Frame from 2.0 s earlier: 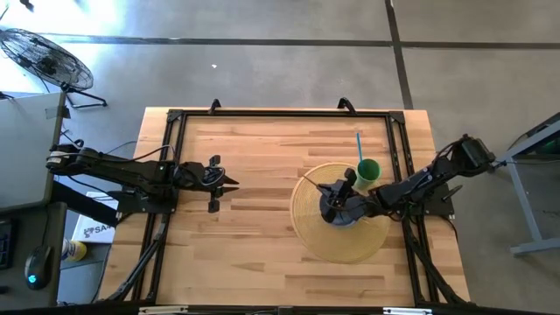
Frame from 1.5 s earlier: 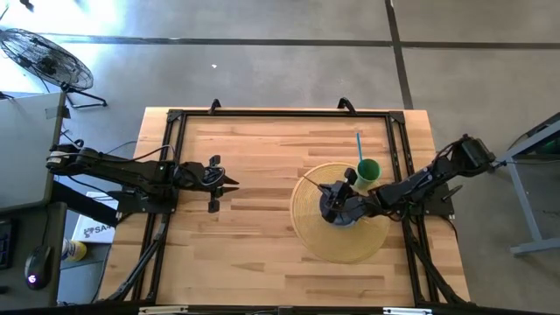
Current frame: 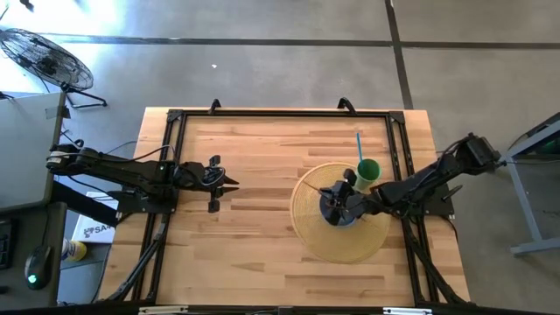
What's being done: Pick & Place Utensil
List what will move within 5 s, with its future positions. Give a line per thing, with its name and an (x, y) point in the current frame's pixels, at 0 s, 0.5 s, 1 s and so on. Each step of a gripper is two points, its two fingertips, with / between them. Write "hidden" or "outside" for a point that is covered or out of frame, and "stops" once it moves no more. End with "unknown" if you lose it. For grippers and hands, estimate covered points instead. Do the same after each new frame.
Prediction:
robot's right gripper: (319, 192)/(319, 191) (320, 191)/(321, 190) (321, 193)/(322, 192) (321, 193)/(322, 192) (320, 193)/(320, 192) (319, 195)/(320, 190) (319, 193)/(320, 188) (321, 200)/(321, 196) (328, 194)/(328, 194) (348, 188)/(348, 188) (361, 178)/(361, 178)

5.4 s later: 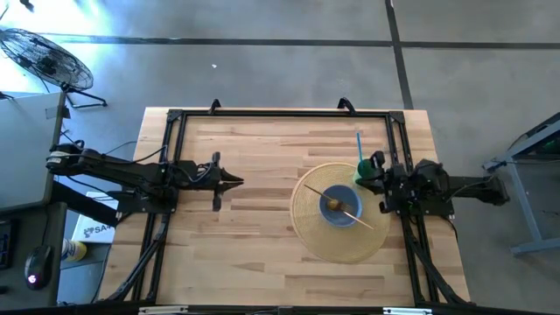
robot's left gripper: (244, 181)/(244, 183) (241, 172)/(241, 172) (229, 174)/(229, 174) (221, 168)/(221, 168) (223, 170)/(223, 170) (223, 181)/(223, 181) (223, 185)/(223, 185) stops

